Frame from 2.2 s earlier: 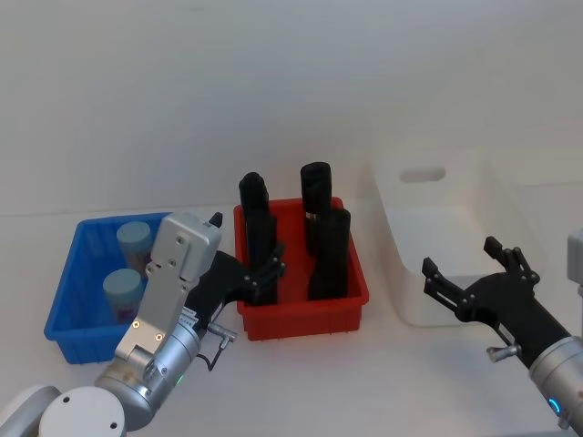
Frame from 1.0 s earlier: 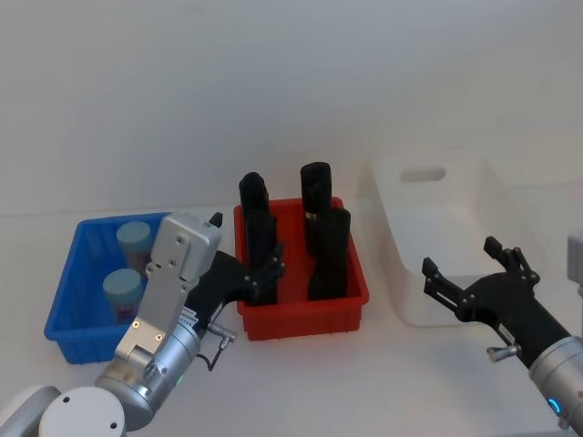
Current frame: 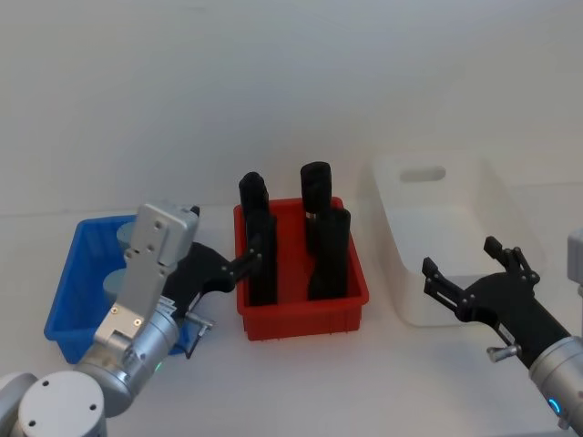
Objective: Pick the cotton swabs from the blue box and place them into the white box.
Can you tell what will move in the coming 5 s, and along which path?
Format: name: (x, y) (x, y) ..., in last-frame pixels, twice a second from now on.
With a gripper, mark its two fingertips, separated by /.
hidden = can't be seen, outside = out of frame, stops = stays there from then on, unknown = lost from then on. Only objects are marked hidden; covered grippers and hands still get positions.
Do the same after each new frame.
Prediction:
cotton swab jar with light blue lid: (125, 296) hidden (125, 296) (125, 296) (125, 296) (125, 296) (127, 289) (132, 274) (146, 240) (181, 221) (210, 219)
robot's left gripper: (192, 215)/(250, 241) (148, 219)/(204, 238) (115, 232)/(169, 245) (98, 250)/(151, 260) (92, 269)/(144, 278) (96, 276)/(146, 285) (111, 275)/(144, 282) (114, 252)/(148, 261) (130, 208)/(164, 221) (168, 187)/(199, 205) (217, 184)/(243, 205)

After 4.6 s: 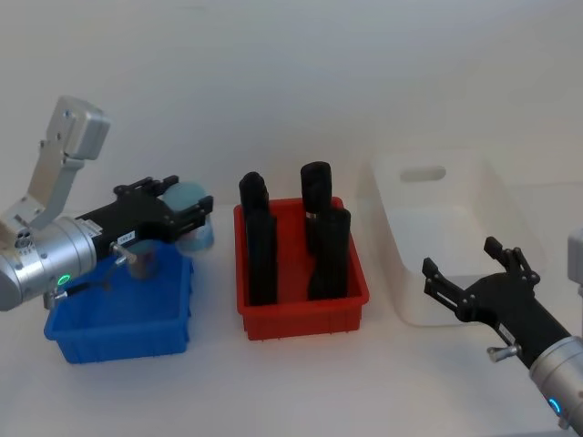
cotton swab jar with light blue lid: (189, 218) (216, 220) (243, 221) (251, 222) (252, 222) (252, 222) (252, 222) (251, 222) (247, 222) (251, 216) (300, 198)
robot's left gripper: (177, 185)/(207, 204) (224, 184)/(249, 206) (239, 184)/(263, 207) (244, 184)/(267, 207) (245, 185)/(269, 207) (245, 184)/(269, 207) (245, 184)/(269, 207) (245, 184)/(269, 207) (243, 182)/(271, 209) (239, 179)/(274, 213) (239, 179)/(274, 213)
robot's right gripper: (427, 264)/(486, 243) (427, 264)/(486, 243) (421, 264)/(480, 242) (373, 271)/(427, 241) (308, 279)/(357, 241) (267, 272)/(312, 231) (244, 261)/(288, 221) (227, 252)/(263, 218) (220, 245)/(248, 218) (227, 238)/(255, 212) (275, 216)/(307, 193)

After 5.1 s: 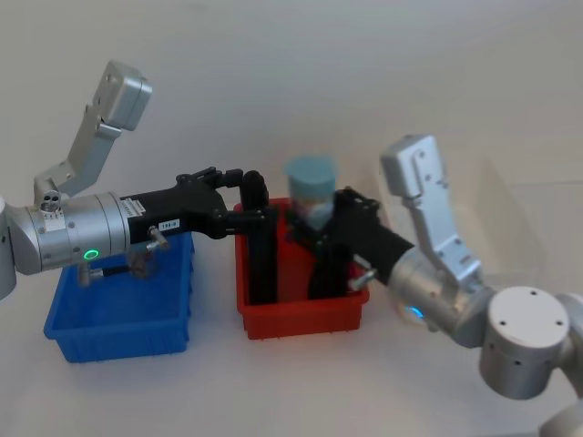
cotton swab jar with light blue lid: (312, 194) (408, 172) (471, 181) (468, 201) (473, 262) (478, 287) stops
robot's left gripper: (239, 179)/(274, 213) (239, 179)/(274, 213) (239, 179)/(274, 213) (239, 179)/(274, 213) (239, 179)/(274, 213) (239, 179)/(274, 213) (239, 179)/(274, 213) (239, 182)/(275, 216) (238, 194)/(279, 229) (235, 203)/(282, 237) (231, 211)/(282, 243)
robot's right gripper: (292, 211)/(325, 189) (381, 188)/(417, 172) (442, 195)/(478, 186) (441, 215)/(474, 207) (426, 224)/(463, 214) (418, 223)/(466, 210) (431, 197)/(483, 183) (437, 193)/(491, 179) (436, 217)/(491, 201) (432, 242)/(489, 223) (427, 263)/(486, 242)

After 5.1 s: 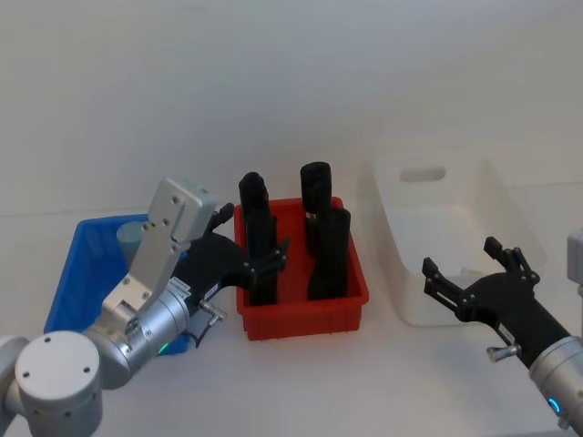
black bag roll: (331, 255) (331, 255) (331, 255) (331, 255) (331, 255) (331, 255) (331, 255) (331, 255) (326, 252) (328, 227) (357, 188)
robot's left gripper: (229, 212)/(282, 245) (221, 219)/(279, 248) stops
robot's right gripper: (427, 264)/(486, 243) (427, 264)/(486, 243) (427, 264)/(486, 243) (419, 262)/(477, 239) (392, 250)/(445, 224) (352, 242)/(398, 213) (316, 240)/(357, 210) (301, 236)/(336, 209) (300, 227)/(320, 211) (307, 193)/(325, 180) (339, 149)/(356, 138)

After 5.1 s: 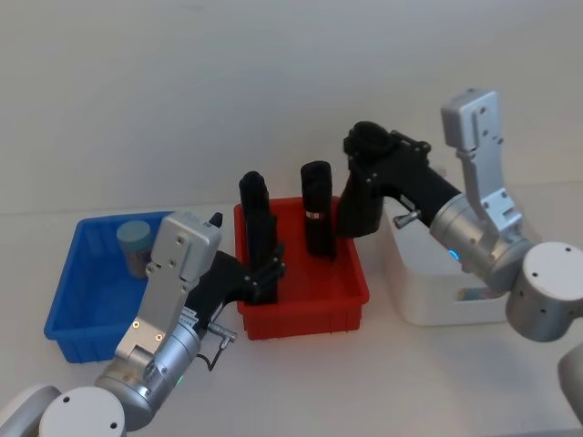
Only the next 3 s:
black bag roll: (364, 180) (413, 173) (420, 191) (439, 221) (474, 268) (481, 284) (481, 285)
robot's right gripper: (349, 142)/(366, 132) (400, 134)/(419, 124) (408, 151)/(427, 141) (403, 172)/(431, 157) (396, 180)/(445, 154) (397, 177)/(448, 151) (398, 176)/(449, 149)

